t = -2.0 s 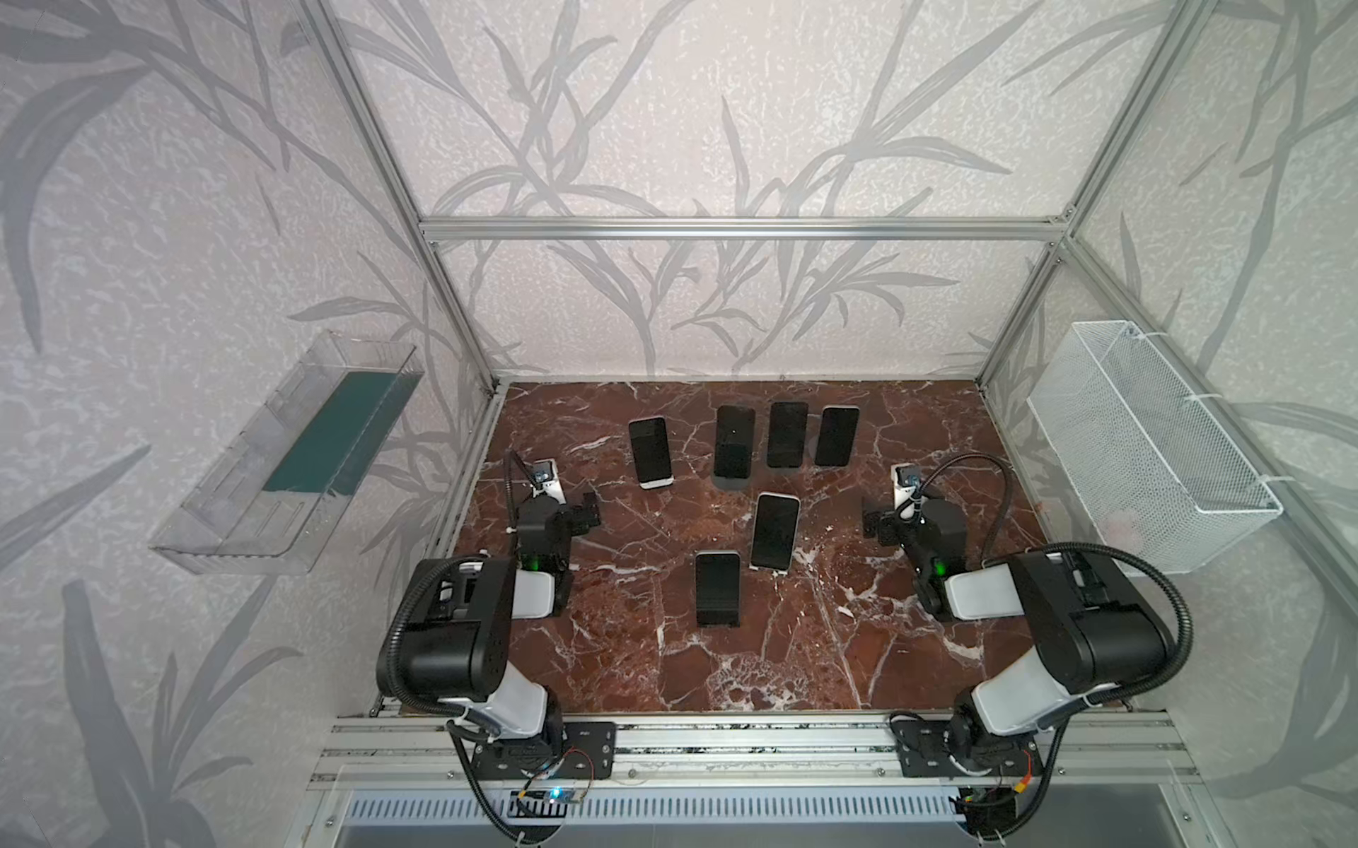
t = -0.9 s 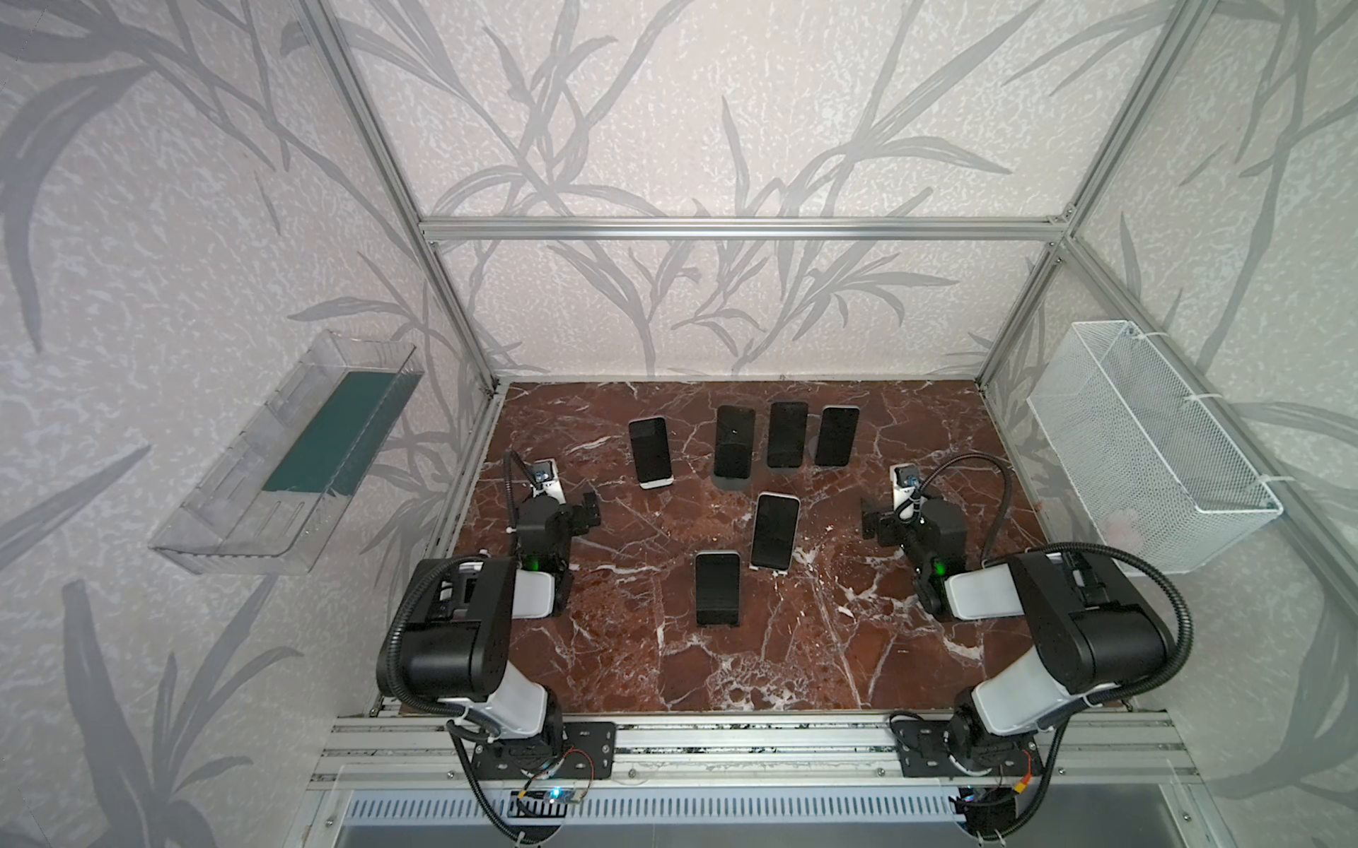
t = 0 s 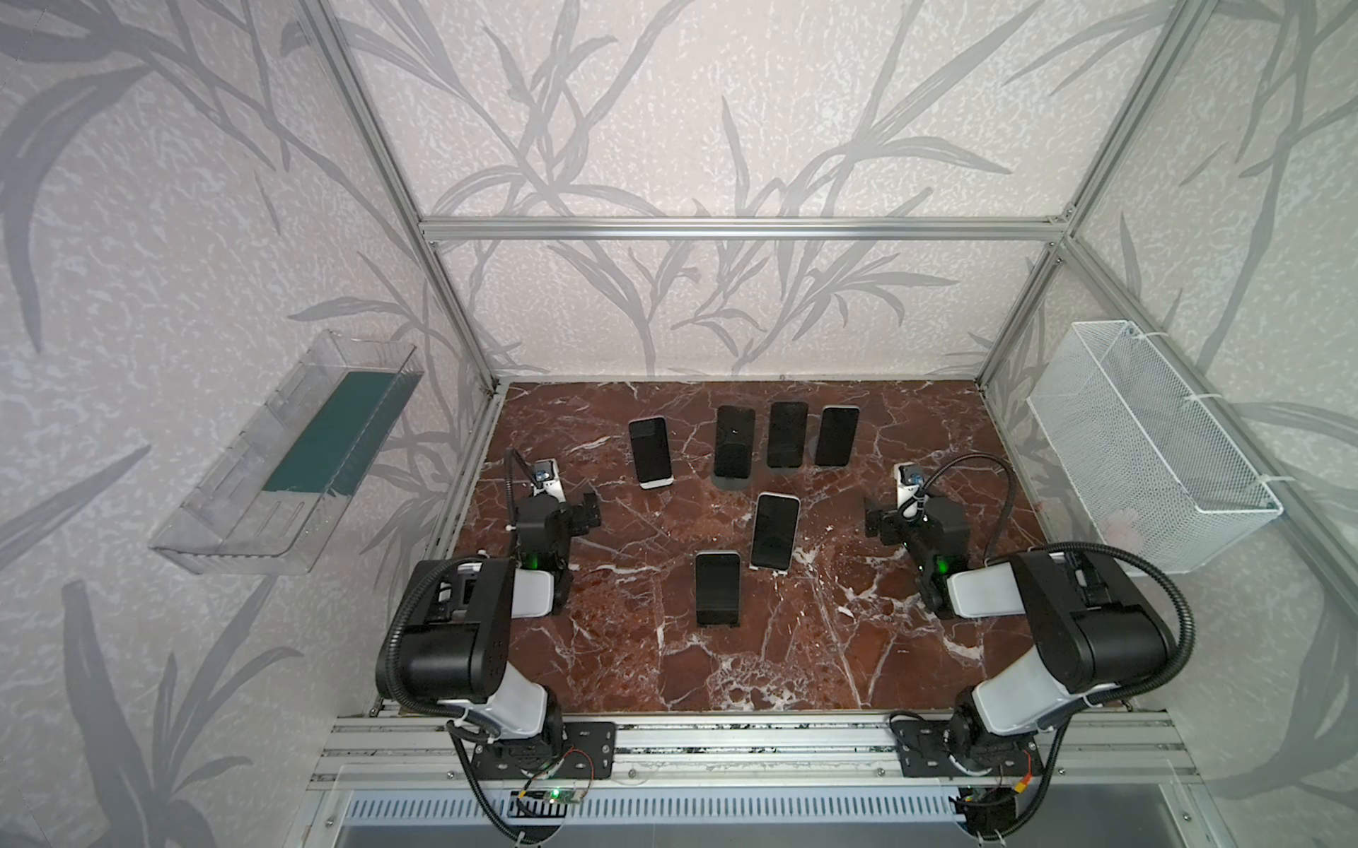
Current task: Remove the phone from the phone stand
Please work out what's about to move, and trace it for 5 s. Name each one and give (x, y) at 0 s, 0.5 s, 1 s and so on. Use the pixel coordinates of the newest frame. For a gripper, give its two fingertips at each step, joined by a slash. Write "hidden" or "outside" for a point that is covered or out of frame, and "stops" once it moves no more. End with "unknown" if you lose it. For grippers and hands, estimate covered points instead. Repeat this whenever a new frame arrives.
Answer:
robot's left gripper: (539, 492)/(589, 486) (513, 427)/(569, 417) (514, 394)/(562, 373) (589, 426)/(619, 403) (619, 432)/(647, 411) (622, 433)/(648, 412) (628, 433)/(652, 412) (636, 432)/(656, 410) stops
robot's right gripper: (866, 498)/(914, 490) (875, 435)/(927, 433) (884, 458)/(917, 482) (857, 467)/(900, 482) (782, 472)/(838, 479) (758, 473)/(812, 483) (753, 469)/(806, 481) (752, 474)/(806, 484) (751, 485)/(804, 495) (757, 500)/(807, 509) (756, 502)/(797, 508)

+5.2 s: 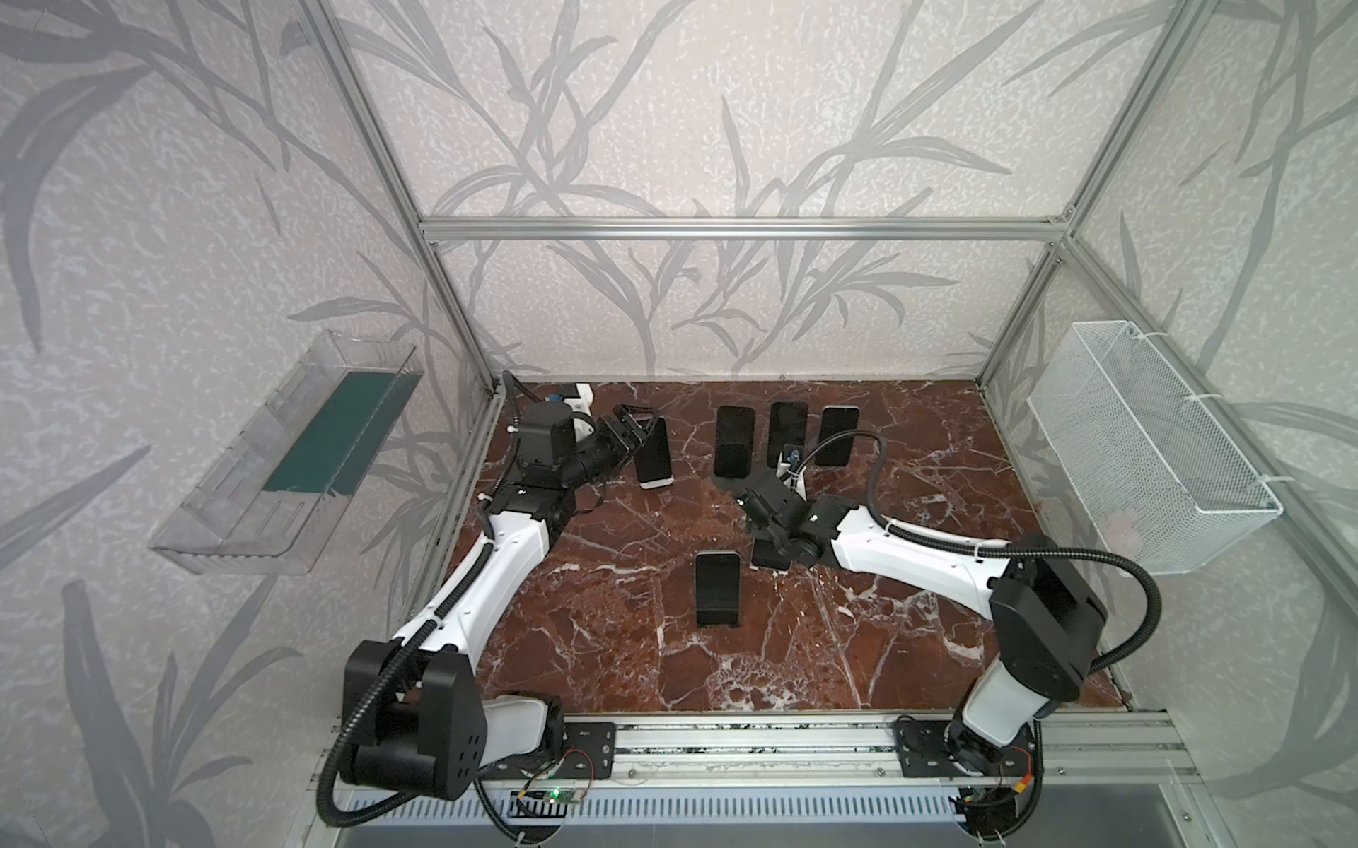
black phone with silver rim: (774, 530) (775, 529) (794, 525) (860, 512) (911, 501) (905, 493) (905, 499) (906, 506) (905, 511) (906, 519) (908, 528)
robot's right gripper: (759, 503)/(797, 508) (760, 501)/(799, 505) (763, 498)/(803, 497) (814, 472)/(855, 470) (901, 471)/(943, 473) (885, 468)/(923, 463) (881, 471)/(917, 466) (881, 484)/(916, 479) (877, 483)/(910, 478) (881, 498)/(915, 495) (879, 508)/(912, 505)

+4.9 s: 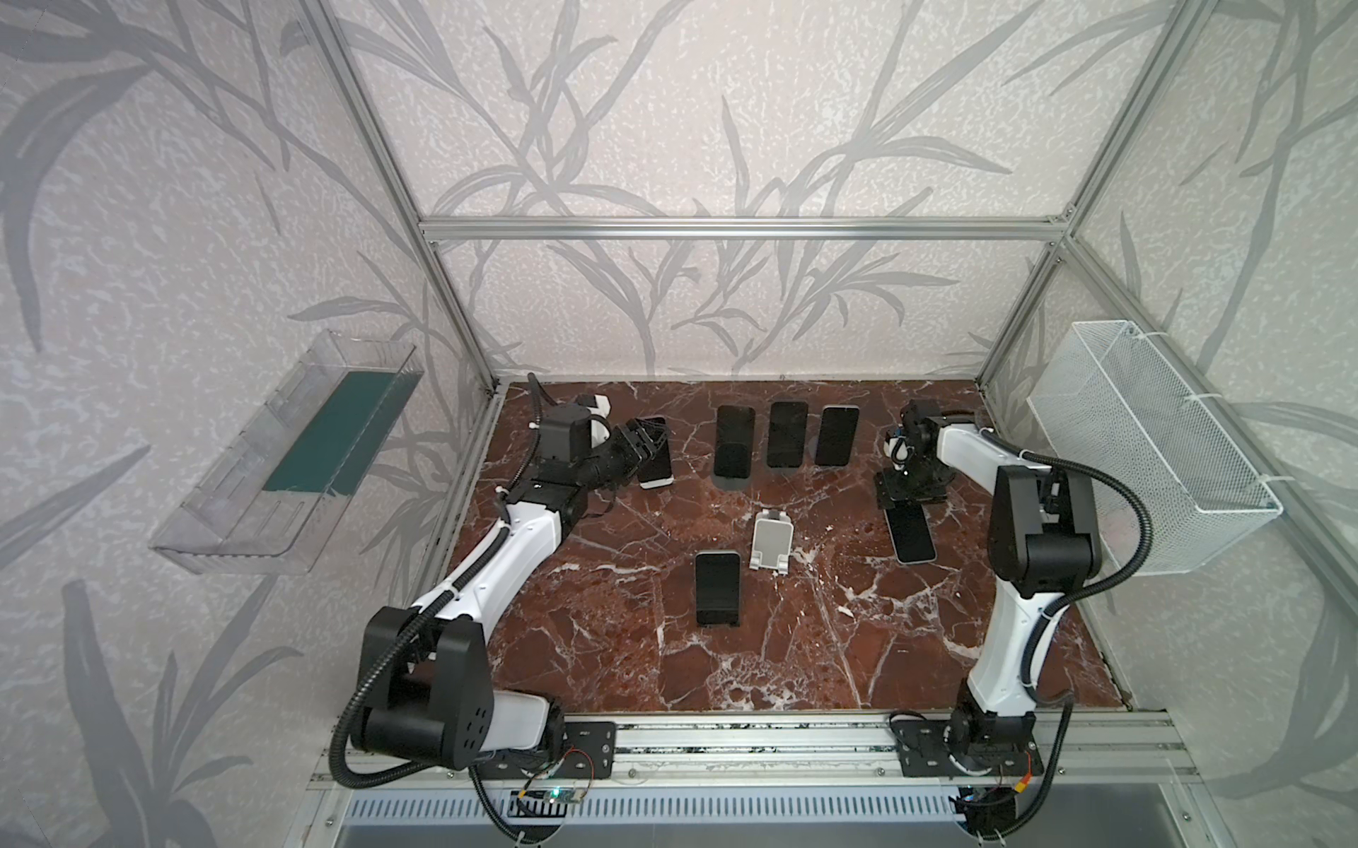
robot's right gripper: (880, 506)/(913, 503) (879, 509)/(912, 507) (877, 509)/(912, 508) (876, 502)/(914, 504) (880, 476)/(917, 486) (892, 458)/(929, 478) (877, 511)/(926, 523) (816, 533)/(872, 538) (751, 516)/(804, 520) (741, 527)/(789, 532) (753, 526)/(794, 530)

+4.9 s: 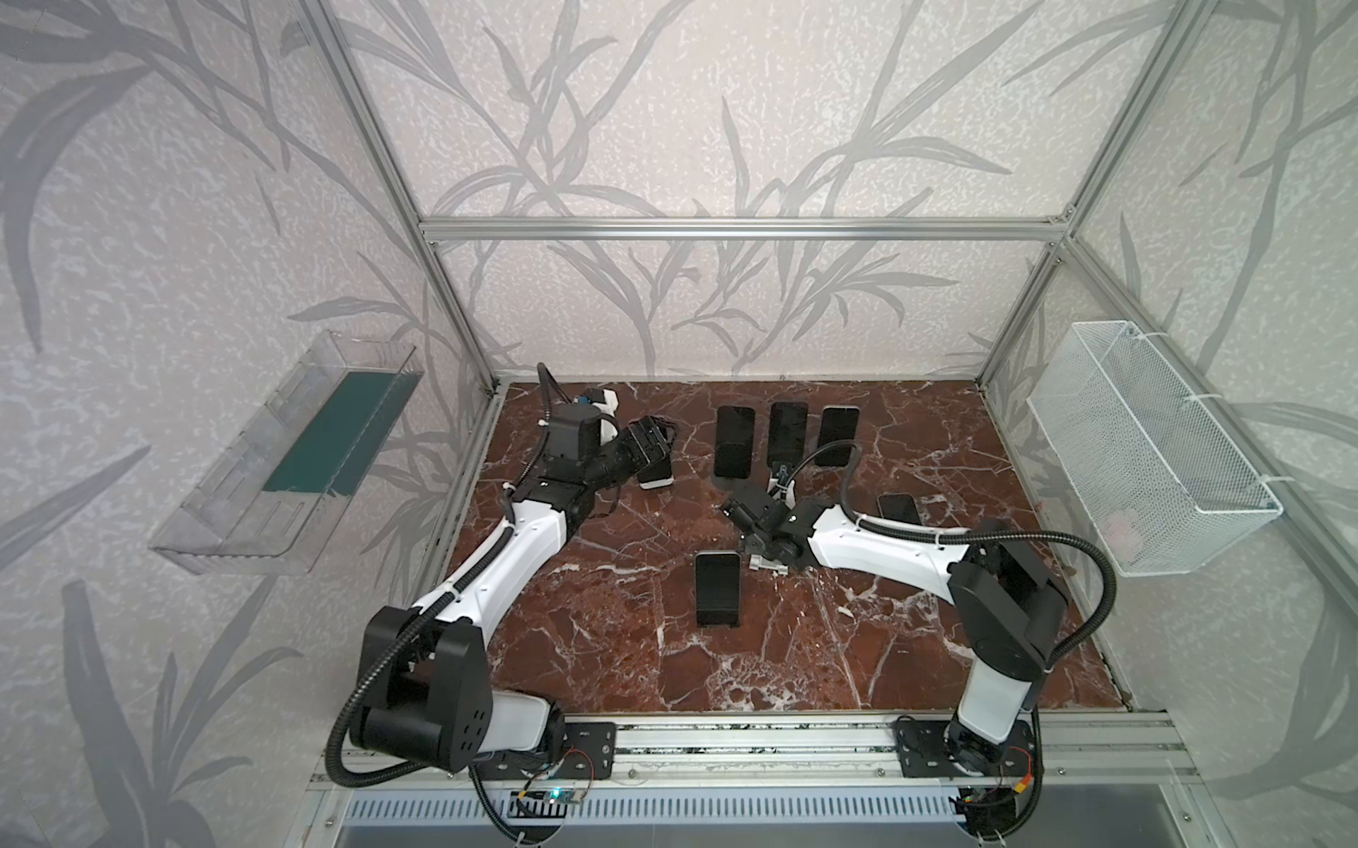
white phone stand: (772, 543) (772, 543) (772, 542) (772, 540) (803, 546) (855, 560) (891, 562) (914, 507) (899, 447) stops
robot's right gripper: (752, 527)/(793, 531) (756, 530)/(792, 533) (760, 526)/(795, 528) (752, 525)/(785, 526) (770, 525)/(804, 523) (839, 544)/(875, 544) (875, 547)/(912, 550) (904, 491)/(940, 498) (883, 426)/(915, 427) (877, 431)/(904, 429) (872, 437)/(907, 436)

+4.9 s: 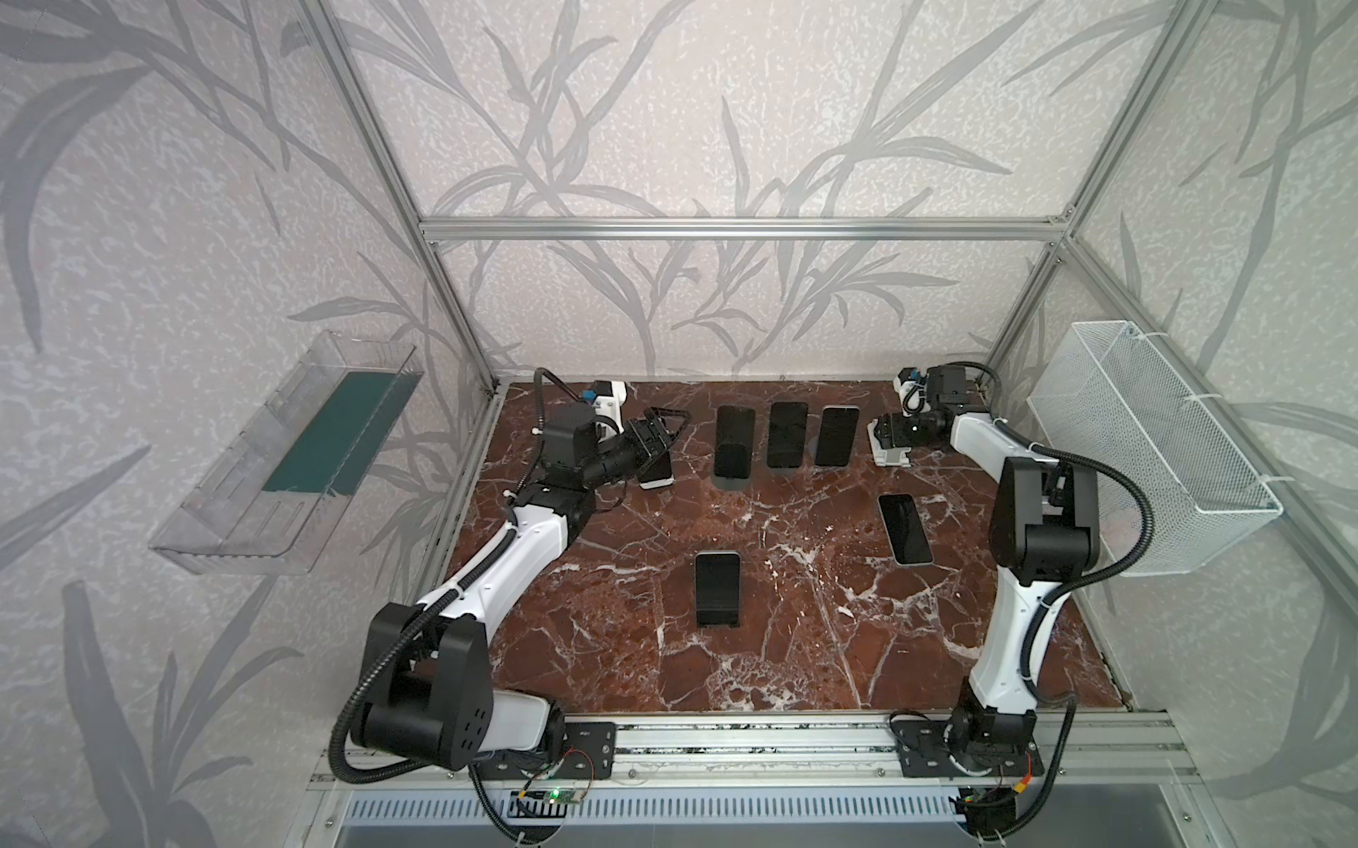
black phone: (717, 583) (717, 583) (717, 583) (717, 583) hidden hidden hidden hidden hidden hidden (789, 533)
robot's left gripper: (671, 438)/(692, 417) (672, 438)/(693, 417) (650, 439)/(677, 418) (625, 446)/(655, 423) (617, 448)/(647, 422) (621, 444)/(647, 418) (624, 441)/(649, 415) (624, 441)/(649, 415) (626, 439)/(650, 414) (627, 438)/(650, 412) (637, 437)/(660, 413)
robot's right gripper: (873, 432)/(904, 430) (898, 407)/(941, 415) (848, 473)/(898, 476) (773, 536)/(825, 532) (697, 561)/(754, 554) (682, 558)/(741, 552) (692, 565)/(749, 565) (691, 565)/(738, 564) (691, 566)/(733, 564) (703, 551)/(745, 546) (783, 501)/(825, 498)

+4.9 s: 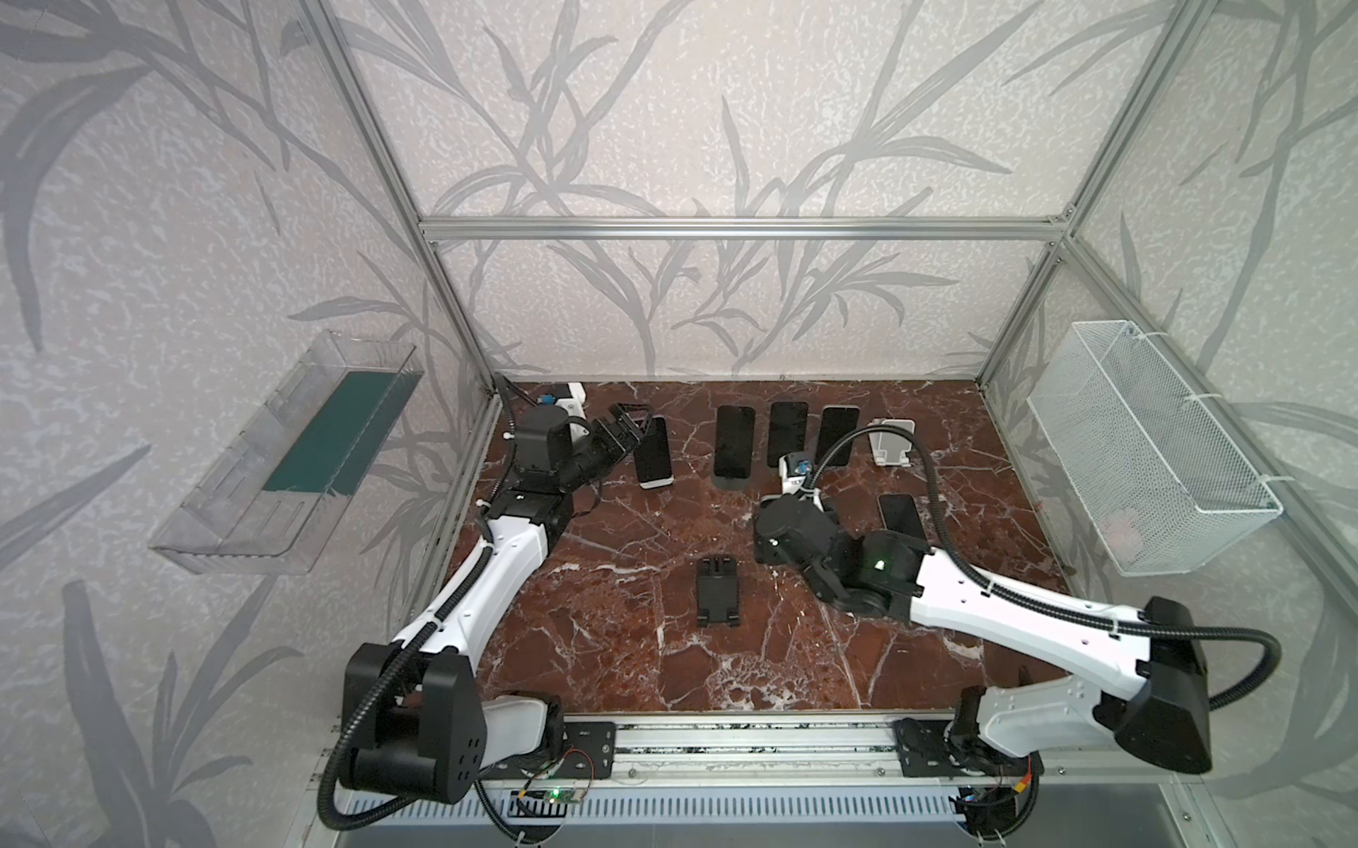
black phone: (774, 536) (845, 520) (862, 517) (856, 517) (855, 531) stops
robot's left gripper: (632, 434)/(655, 409) (673, 450)/(698, 429) (685, 460)/(711, 440) (685, 460)/(711, 440) (685, 460)/(711, 440) (686, 460)/(712, 441) (685, 460)/(712, 441) (685, 460)/(712, 442) (677, 469)/(710, 452) (661, 527)/(715, 529) (698, 589)/(756, 592)
robot's right gripper: (757, 511)/(800, 506) (835, 496)/(875, 494) (847, 491)/(884, 487) (830, 491)/(865, 487) (829, 505)/(862, 503) (832, 518)/(865, 515) (832, 516)/(866, 514) (835, 521)/(870, 519) (832, 514)/(871, 514) (831, 487)/(876, 493) (828, 488)/(873, 491)

